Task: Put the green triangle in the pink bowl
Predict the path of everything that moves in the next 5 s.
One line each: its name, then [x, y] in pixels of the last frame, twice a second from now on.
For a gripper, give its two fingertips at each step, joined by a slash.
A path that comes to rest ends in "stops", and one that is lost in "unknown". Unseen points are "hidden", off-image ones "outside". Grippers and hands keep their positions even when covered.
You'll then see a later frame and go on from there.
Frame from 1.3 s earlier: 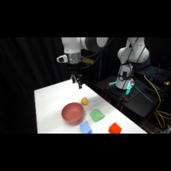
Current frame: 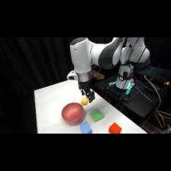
green triangle block: [97, 115] [97, 115] [97, 115] [97, 115] [97, 115] [97, 115] [97, 116] [98, 114] [92, 106] [82, 102] [75, 105]
gripper: [83, 95]/[90, 102] [89, 99]/[97, 107] [93, 103]/[101, 111] [96, 107]/[104, 114] [96, 109]/[104, 115] [95, 111]/[104, 116] [97, 113]/[101, 116] [98, 111]/[102, 114] [94, 103]/[99, 106] [83, 99]/[87, 101] [75, 102]/[78, 104]

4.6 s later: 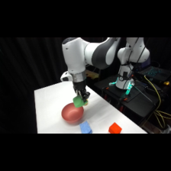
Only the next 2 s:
green triangle block: [80, 102] [74, 105] [72, 108] [71, 109] [73, 114]
gripper: [81, 99]/[84, 101] [75, 102]/[78, 105] [73, 104]/[76, 107] [71, 102]/[76, 108] [70, 101]/[76, 108]

